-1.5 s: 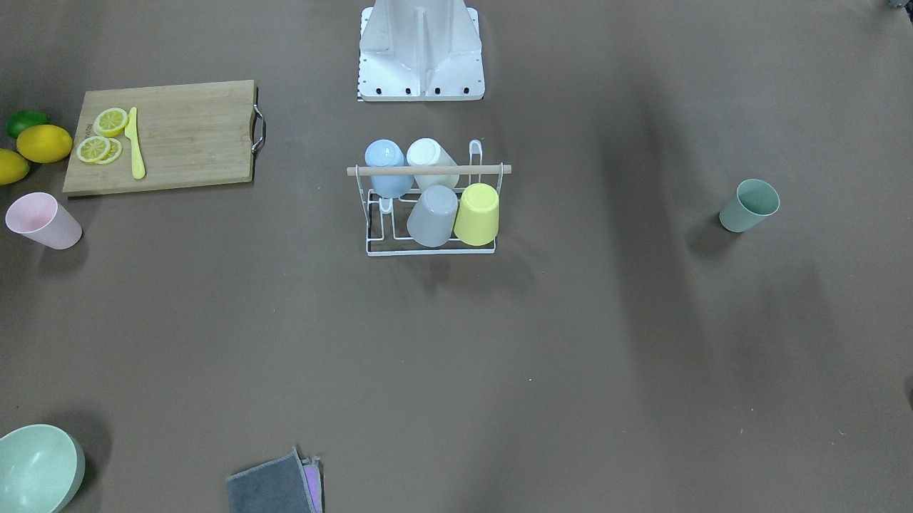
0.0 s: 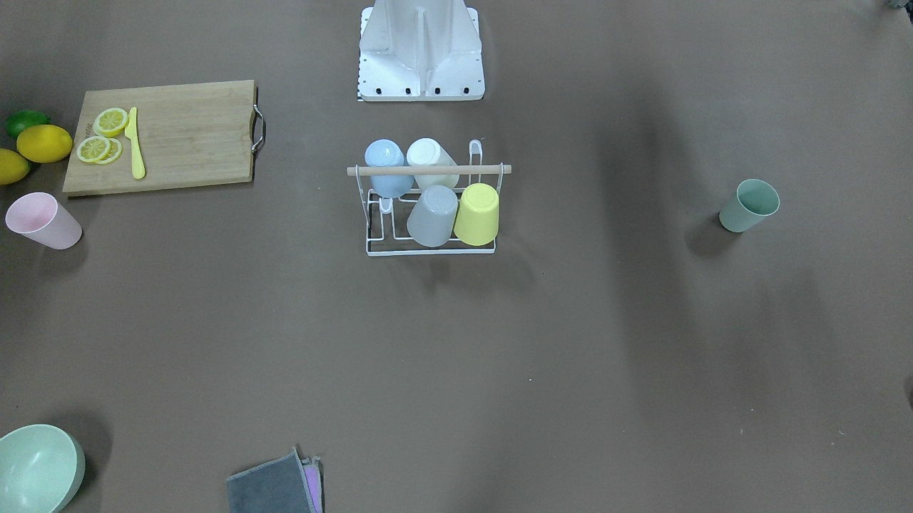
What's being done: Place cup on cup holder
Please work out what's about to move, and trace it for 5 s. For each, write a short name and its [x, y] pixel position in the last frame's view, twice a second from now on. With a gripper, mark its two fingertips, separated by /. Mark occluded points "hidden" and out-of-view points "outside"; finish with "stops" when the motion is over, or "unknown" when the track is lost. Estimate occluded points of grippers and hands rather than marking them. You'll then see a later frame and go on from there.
robot's left gripper: outside outside outside [910, 233]/[856, 236] [872, 258]/[816, 254] [849, 268]/[793, 260] [824, 273]/[769, 266] [803, 253]/[750, 249] [784, 240]/[734, 237] [765, 229]/[718, 225] [759, 222]/[714, 218]
robot's right gripper: outside outside outside outside outside [4, 276]/outside [33, 265]/outside [64, 256]/[9, 256] [67, 251]/[13, 254] [68, 248]/[15, 249] [71, 245]/[19, 246]

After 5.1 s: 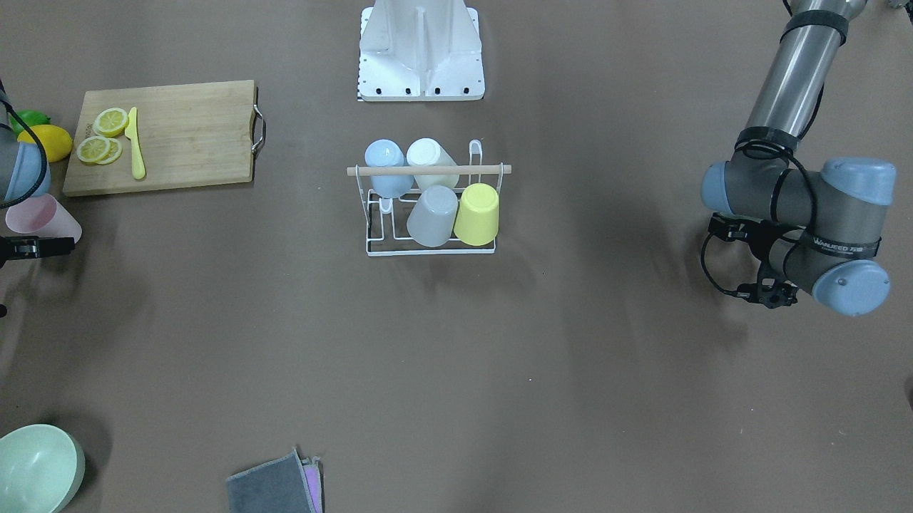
pink cup: [44, 221] [44, 221] [44, 221] [44, 221] [44, 221] [44, 221] [44, 221] [40, 226] [36, 231] [43, 238] [56, 247]
mint green cup: hidden hidden hidden hidden hidden hidden hidden hidden [796, 188] [813, 200] [835, 218]
robot's left gripper: [758, 222]/[713, 217] [757, 221]/[714, 215] [756, 220]/[713, 215] [756, 217]/[712, 213] [757, 212]/[714, 208] [755, 209]/[717, 205] [761, 197]/[728, 196] [781, 193]/[745, 191] [809, 192]/[769, 185] [841, 199]/[796, 187] [857, 219]/[808, 206]
robot's right gripper: [71, 244]/[20, 245] [72, 238]/[21, 240] [75, 233]/[25, 236] [79, 233]/[29, 236] [81, 230]/[33, 234] [85, 230]/[38, 233] [81, 228]/[46, 230] [79, 226]/[44, 228] [70, 234]/[35, 239] [83, 245]/[53, 255] [98, 254]/[74, 266]

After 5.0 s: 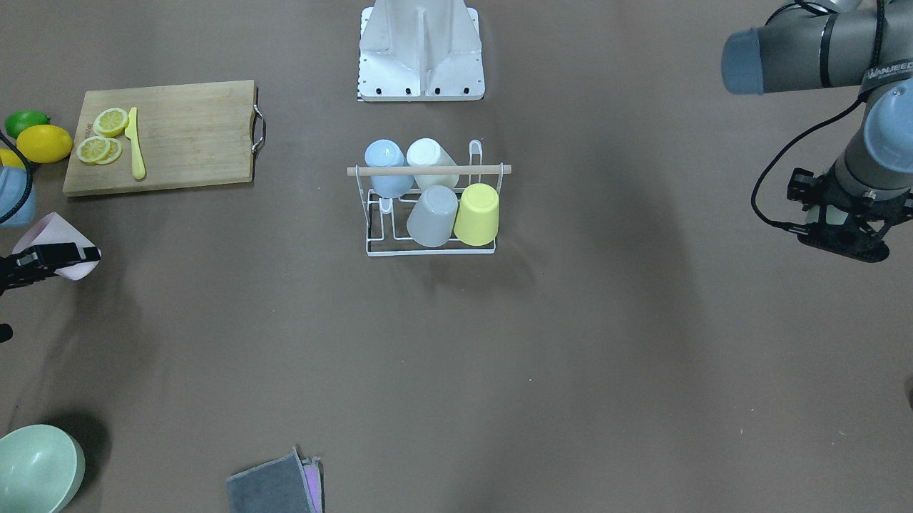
pink cup: [56, 247] [72, 249] [88, 250] [97, 244] [107, 237] [135, 231] [176, 226] [217, 220] [256, 204] [295, 193] [329, 185]
mint green cup: [836, 217] [823, 246] [806, 271] [740, 230] [674, 190] [625, 156] [589, 128] [555, 104] [562, 118] [587, 125] [607, 129]
robot's left gripper: [857, 218]/[808, 205] [848, 253]/[799, 240] [826, 292]/[775, 276] [761, 300]/[712, 280] [690, 240]/[646, 209] [603, 177]/[565, 144] [570, 135]/[533, 106] [567, 118]/[531, 92] [574, 132]/[535, 108] [606, 143]/[561, 122] [629, 141]/[581, 122]
robot's right gripper: [98, 254]/[74, 266] [105, 259]/[85, 275] [117, 257]/[109, 274] [111, 256]/[120, 276] [101, 239]/[127, 271] [141, 211]/[172, 249] [186, 199]/[217, 241] [217, 189]/[243, 236] [258, 171]/[280, 218] [305, 154]/[325, 197] [335, 148]/[354, 188]

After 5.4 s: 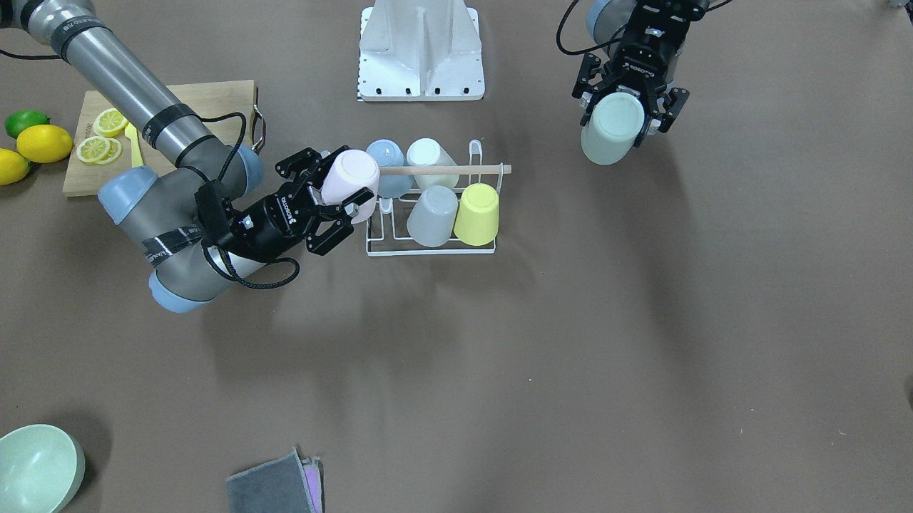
pink cup: [349, 185] [366, 183] [376, 184] [385, 187] [386, 195] [386, 203] [387, 212] stops
mint green cup: [612, 128] [616, 131] [617, 132] [618, 132] [616, 132] [614, 131] [612, 130] [587, 127] [560, 124] [540, 122] [527, 120]
robot's left gripper: [635, 141]/[586, 122] [639, 143]/[590, 124] [639, 145]/[590, 126] [640, 145]/[591, 127] [637, 143]/[588, 125] [636, 142]/[588, 123] [635, 142]/[587, 123] [616, 141]/[568, 121] [574, 138]/[527, 115] [547, 137]/[505, 113] [525, 127]/[488, 102]
robot's right gripper: [353, 146]/[370, 184] [369, 144]/[387, 181] [383, 145]/[401, 181] [389, 148]/[406, 183] [390, 151]/[406, 185] [380, 150]/[402, 196] [371, 159]/[393, 210] [330, 184]/[353, 246] [275, 223]/[299, 291] [254, 248]/[273, 303] [231, 260]/[244, 290]

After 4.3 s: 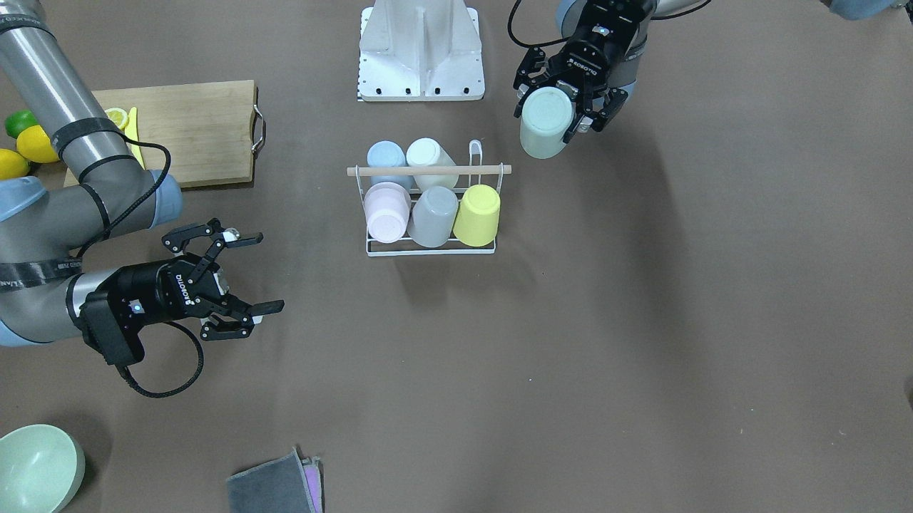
mint green cup: [545, 123] [532, 121] [520, 119] [507, 117] [499, 121] [491, 121] [482, 120] [476, 120] stops
robot's left gripper: [562, 137]/[518, 114] [532, 130]/[493, 106] [520, 124]/[485, 99] [515, 131]/[480, 107] [509, 136]/[474, 113] [497, 139]/[463, 116] [487, 136]/[453, 112] [484, 136]/[451, 112] [484, 137]/[451, 114] stops
robot's right gripper: [263, 239]/[284, 302] [239, 260]/[256, 300] [224, 250]/[229, 270] [212, 238]/[204, 250] [201, 232]/[185, 245] [187, 219]/[169, 233] [132, 211]/[99, 230] [78, 207]/[31, 229] [56, 202]/[8, 220] [1, 210]/outside outside

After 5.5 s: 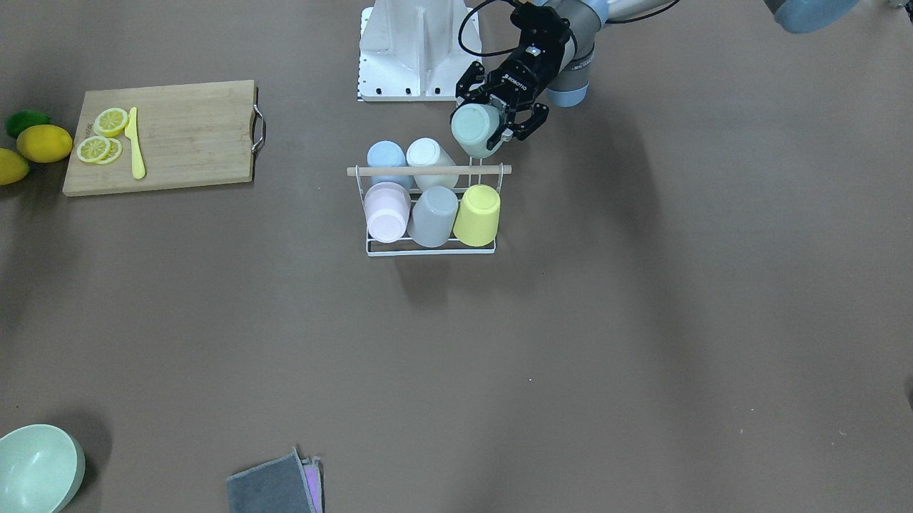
mint green cup: [476, 130] [476, 135] [476, 142] [475, 151] stops
robot's left gripper: [484, 145]/[451, 123] [484, 151]/[451, 129] [483, 152]/[451, 131] [493, 156]/[451, 128] [501, 153]/[455, 123] [531, 120]/[478, 89] [584, 145]/[521, 125] [632, 214]/[569, 205] [658, 258]/[603, 243] [742, 269]/[684, 249] [835, 239]/[773, 223]

